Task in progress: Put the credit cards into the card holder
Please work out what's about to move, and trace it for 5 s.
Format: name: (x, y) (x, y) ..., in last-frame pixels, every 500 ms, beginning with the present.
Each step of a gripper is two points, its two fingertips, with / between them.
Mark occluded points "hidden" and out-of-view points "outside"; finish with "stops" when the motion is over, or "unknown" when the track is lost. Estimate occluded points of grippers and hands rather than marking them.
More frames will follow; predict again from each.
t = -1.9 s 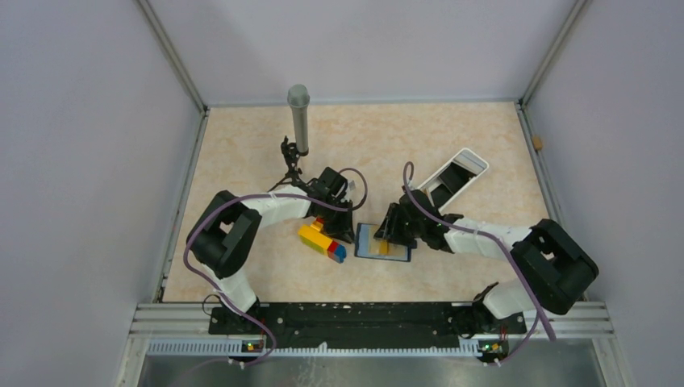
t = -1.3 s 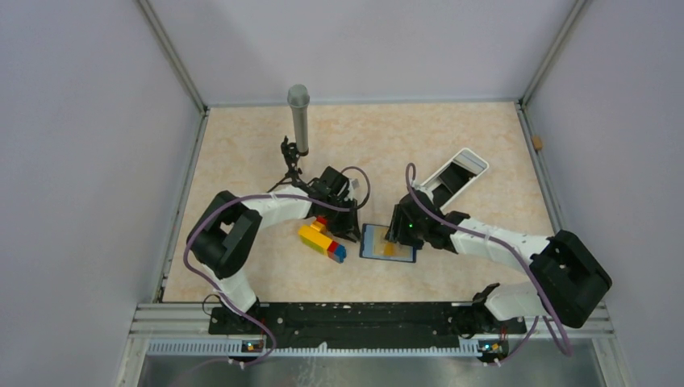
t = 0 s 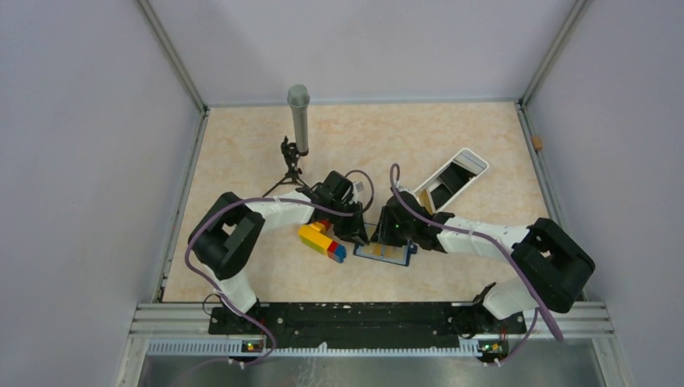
gold credit card with black stripe: (426, 200) hidden (427, 204) (427, 204) (426, 203) (424, 201) (420, 198) (405, 189) (391, 179) (381, 180) (375, 183)
grey microphone on tripod: (296, 144) (296, 144) (287, 139) (287, 144) (287, 145) (287, 145) (287, 146) (280, 147) (274, 149) stops
robot's left gripper: (366, 243)/(369, 243) (355, 233)/(368, 232) (330, 193)/(348, 191) (325, 196)/(342, 194) (324, 199)/(341, 196) (324, 199)/(341, 197) (324, 199)/(341, 197) (323, 197)/(341, 195) (327, 171)/(342, 175) (356, 190)/(364, 197) (368, 193)/(371, 195)
robot's right gripper: (371, 239)/(377, 240) (398, 203)/(414, 205) (424, 201)/(439, 202) (422, 201)/(432, 201) (418, 203)/(425, 202) (418, 201)/(423, 200) (419, 198)/(422, 198) (429, 185)/(429, 185) (409, 165)/(409, 165) (375, 178)/(375, 178) (373, 178)/(373, 178)

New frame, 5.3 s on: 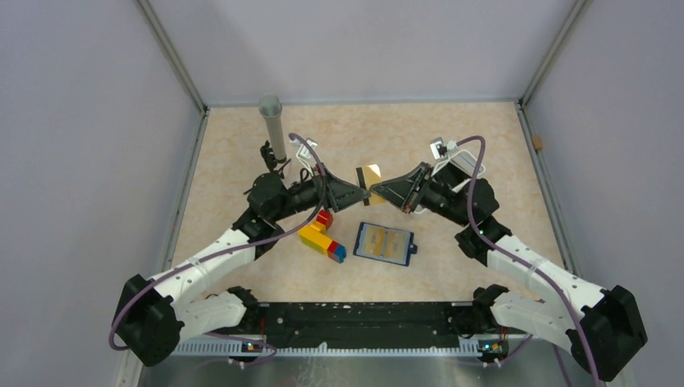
gold credit card with black stripe: (371, 185) (367, 196) (369, 222) (375, 238) (377, 244) (378, 245) (377, 244) (378, 243) stops
robot's left gripper: (368, 191)/(370, 192) (367, 195)/(367, 195) (365, 224)/(365, 224) (375, 237)/(375, 237) (379, 245)/(379, 245) (376, 244)/(376, 244) (373, 244)/(373, 244) (372, 242)/(372, 242) (374, 243)/(374, 243) stops
robot's right gripper: (371, 185)/(371, 185) (374, 194)/(380, 191) (402, 219)/(417, 222) (403, 244)/(417, 248) (410, 247)/(412, 248) stops

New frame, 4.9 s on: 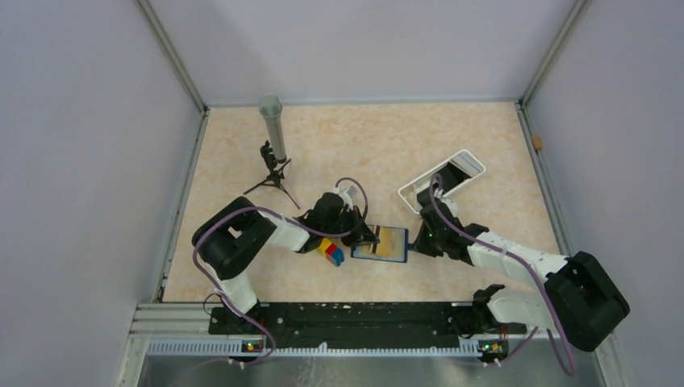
gold credit card with black stripe: (383, 242) (382, 241) (382, 241) (383, 241) (385, 242) (387, 243) (387, 243) (390, 243) (394, 244) (398, 243) (400, 243)
robot's left gripper: (379, 240)/(379, 240) (381, 240)/(382, 240) (374, 238)/(383, 236) (369, 239)/(381, 238) (382, 237)/(393, 237) (379, 238)/(393, 237) (375, 237)/(390, 237) (380, 240)/(394, 239) (388, 239)/(402, 239) (373, 227)/(394, 227) (356, 237)/(372, 235)

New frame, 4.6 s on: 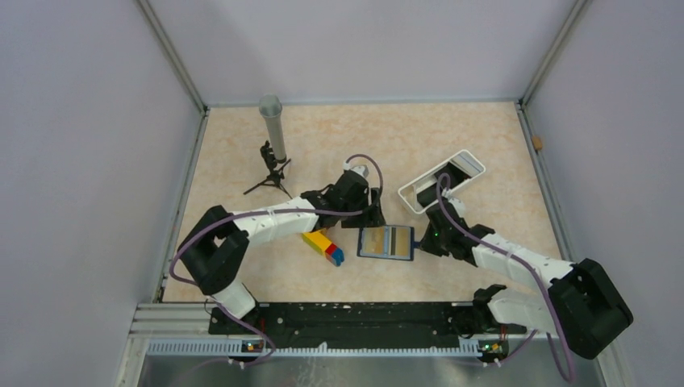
gold credit card: (374, 242) (375, 241) (376, 240) (377, 239) (381, 238) (385, 237) (388, 236) hidden hidden hidden hidden
robot's left gripper: (363, 223)/(384, 222) (361, 241)/(376, 237) (367, 242)/(379, 238) (371, 238)/(381, 235) (377, 235)/(383, 234) (384, 230)/(388, 230) (387, 232)/(389, 232) (388, 233)/(390, 233) (377, 236)/(379, 236) (356, 228)/(374, 227) (333, 203)/(360, 202)
robot's right gripper: (421, 245)/(422, 245) (422, 245)/(423, 246) (422, 245)/(423, 246) (422, 245)/(423, 246) (422, 245)/(423, 246) (422, 245)/(422, 246) (422, 245)/(422, 246) (421, 245)/(422, 245) (421, 245)/(422, 245) (427, 244)/(434, 246) (419, 195)/(435, 198)

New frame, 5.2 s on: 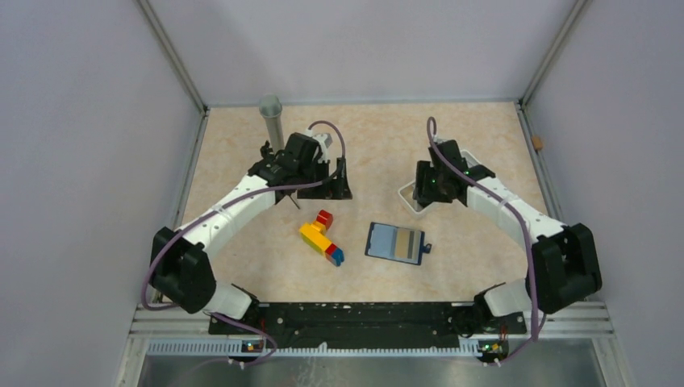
gold credit card: (413, 197) (413, 197) (413, 196) (411, 195) (411, 195) (412, 195) (411, 195) (409, 195) (412, 190) (413, 202) (400, 247)
robot's left gripper: (323, 196)/(351, 196) (314, 196)/(342, 199) (313, 195)/(341, 198) (313, 195)/(341, 198) (314, 196)/(341, 198) (315, 196)/(343, 199) (316, 197)/(343, 200) (316, 197)/(343, 200) (316, 197)/(343, 200) (345, 214)/(370, 217) (358, 233)/(379, 235)
robot's right gripper: (415, 196)/(431, 197) (409, 196)/(420, 196) (407, 196)/(415, 196) (408, 193)/(412, 193) (412, 192)/(412, 192) (413, 190)/(413, 190) (408, 193)/(409, 193) (407, 193)/(407, 193) (410, 191)/(410, 191) (414, 202)/(414, 202) (401, 245)/(401, 245)

